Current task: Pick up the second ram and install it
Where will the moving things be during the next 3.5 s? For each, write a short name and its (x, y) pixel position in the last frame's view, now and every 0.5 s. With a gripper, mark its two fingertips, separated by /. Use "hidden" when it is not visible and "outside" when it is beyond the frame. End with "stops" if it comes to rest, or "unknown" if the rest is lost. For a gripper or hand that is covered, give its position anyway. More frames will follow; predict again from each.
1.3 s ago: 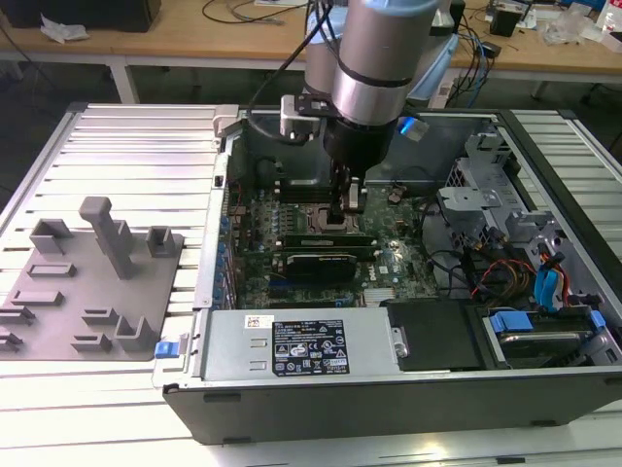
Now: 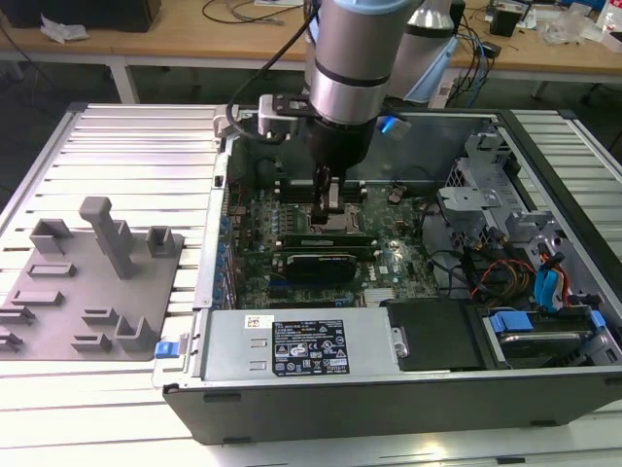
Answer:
gripper: (322, 219)/(322, 220) (307, 230)/(307, 230) (302, 236)/(302, 236) (302, 237)/(302, 237) (316, 232)/(316, 232) (327, 217)/(327, 217) (329, 206)/(329, 207) (329, 206)/(329, 206)

